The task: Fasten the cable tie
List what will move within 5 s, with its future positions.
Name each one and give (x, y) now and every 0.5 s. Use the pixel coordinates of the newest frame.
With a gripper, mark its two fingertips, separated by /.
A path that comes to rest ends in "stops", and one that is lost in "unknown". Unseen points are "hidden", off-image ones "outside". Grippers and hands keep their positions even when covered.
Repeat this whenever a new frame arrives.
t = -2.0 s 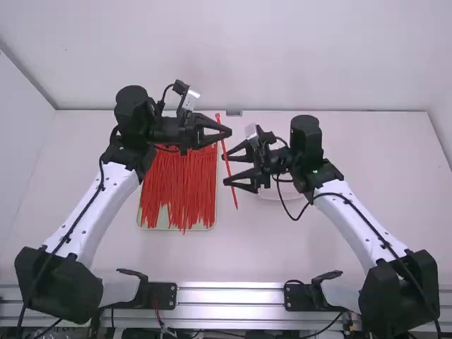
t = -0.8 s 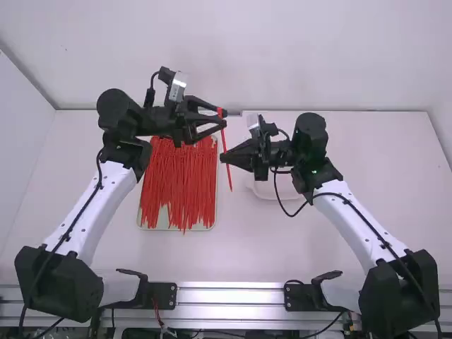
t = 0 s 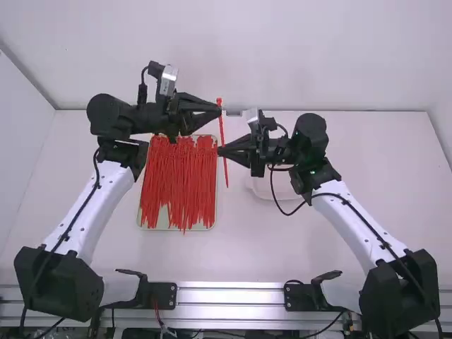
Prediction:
red cable tie: (223, 142) (220, 143) (220, 143) (215, 149) (215, 150) (215, 153) (212, 160) (219, 157) (223, 156) stops
robot's left gripper: (221, 109)/(220, 111) (220, 109)/(220, 109) (220, 109)/(220, 109) (214, 104)/(214, 104) (213, 105)/(213, 105) (215, 110)/(215, 110) (217, 115)/(217, 115) (217, 116)/(217, 116) (222, 116)/(222, 116) stops
robot's right gripper: (219, 150)/(219, 150) (215, 153)/(215, 153) (215, 153)/(215, 153) (217, 171)/(217, 142) (226, 184)/(220, 151) (228, 195)/(217, 155) (228, 193)/(219, 154) (226, 193)/(222, 169) (225, 187)/(223, 174) (223, 181)/(223, 181) (222, 181)/(222, 181)

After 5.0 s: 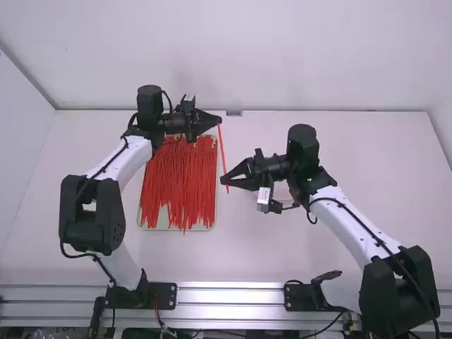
red cable tie: (223, 156) (224, 157) (226, 157) (227, 158) (226, 154) (225, 150) (224, 146) (218, 141) (212, 143) stops
robot's left gripper: (222, 119)/(222, 119) (222, 123)/(222, 123) (225, 124)/(225, 124) (226, 125)/(226, 125) (227, 126)/(227, 126) (228, 126)/(228, 126) (228, 119)/(228, 119) (223, 113)/(223, 113) (217, 121)/(217, 121) stops
robot's right gripper: (222, 181)/(222, 181) (222, 181)/(221, 180) (221, 177)/(221, 175) (220, 175)/(220, 175) (220, 174)/(220, 174) (217, 171)/(217, 171) (216, 160)/(216, 160) (206, 159)/(206, 159) (199, 160)/(199, 160) (204, 150)/(204, 150) (204, 150)/(204, 150)

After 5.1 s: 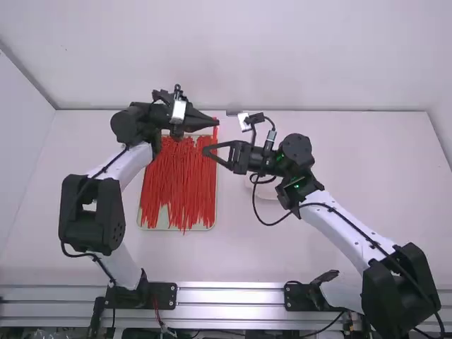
robot's left gripper: (219, 122)/(219, 122) (221, 120)/(221, 120) (223, 123)/(223, 123) (224, 125)/(224, 125) (225, 125)/(225, 125) (225, 125)/(225, 125) (229, 128)/(229, 128) stops

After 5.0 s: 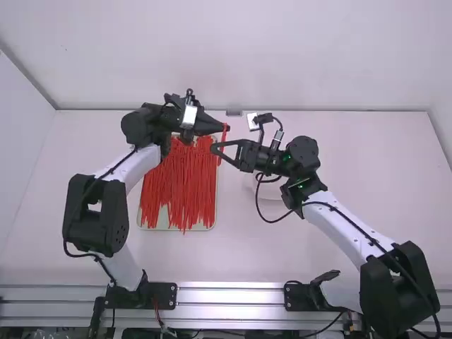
red cable tie: (222, 145) (225, 143) (226, 144) (229, 144) (230, 144) (230, 145) (230, 147) (229, 148) (224, 149) (222, 150) (222, 154)
robot's left gripper: (229, 128)/(229, 128) (231, 130)/(231, 130) (232, 133)/(232, 133) (235, 135)/(235, 135) (237, 134)/(237, 134) (240, 136)/(240, 136) (241, 137)/(241, 137) (235, 139)/(235, 139) (233, 140)/(233, 140) (227, 142)/(227, 142) (227, 147)/(227, 147)
robot's right gripper: (212, 146)/(212, 146) (215, 143)/(215, 143) (217, 141)/(217, 141) (221, 139)/(221, 139) (225, 138)/(225, 138) (228, 138)/(228, 138) (229, 139)/(229, 139) (223, 142)/(223, 142) (226, 142)/(226, 141) (229, 138)/(230, 137) (232, 135)/(232, 133)

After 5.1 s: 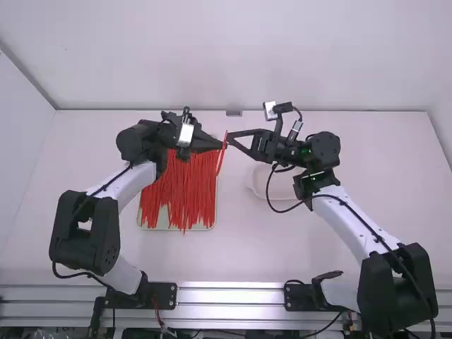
red cable tie: (222, 155) (224, 157) (227, 160) (231, 165) (234, 169) (231, 159) (227, 149) (223, 139) (229, 127) (237, 126) (240, 126)
robot's left gripper: (227, 147)/(227, 147) (230, 149)/(230, 149) (232, 150)/(232, 150) (231, 170)/(231, 170) (229, 182)/(229, 182) (229, 182)/(229, 182) (225, 186)/(225, 186) (220, 159)/(220, 159) (222, 146)/(222, 146) (232, 153)/(232, 153) (233, 150)/(233, 150)
robot's right gripper: (228, 137)/(228, 135) (226, 136)/(226, 135) (228, 137)/(228, 137) (237, 138)/(237, 138) (250, 136)/(250, 136) (252, 135)/(252, 135) (260, 134)/(257, 127) (256, 146)/(252, 138) (248, 139)/(249, 132) (230, 138)/(231, 132) (228, 136)/(228, 136)

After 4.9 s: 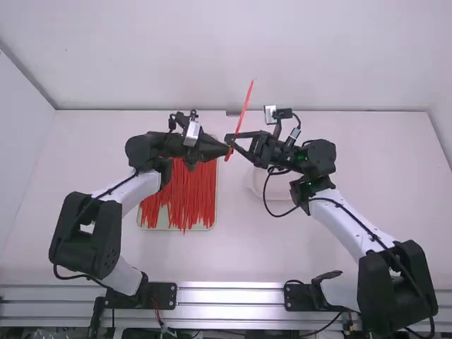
red cable tie: (238, 126) (246, 125) (267, 129) (275, 139) (282, 150) (282, 160) (282, 166) (277, 171) (275, 177) (275, 180) (275, 181)
robot's left gripper: (233, 151)/(233, 151) (233, 130)/(233, 147) (206, 124)/(207, 134) (204, 148)/(208, 146) (196, 169)/(208, 165) (195, 171)/(208, 168) (194, 172)/(207, 170) (194, 172)/(208, 170) (194, 171)/(207, 170) (181, 164)/(200, 166) (144, 165)/(174, 165)
robot's right gripper: (226, 137)/(226, 137) (234, 139)/(234, 139) (254, 142)/(254, 142) (267, 148)/(267, 148) (272, 158)/(272, 158) (276, 170)/(276, 170) (277, 170)/(277, 170) (275, 173)/(279, 174) (265, 170)/(290, 174) (280, 167)/(309, 171) (288, 170)/(319, 172)

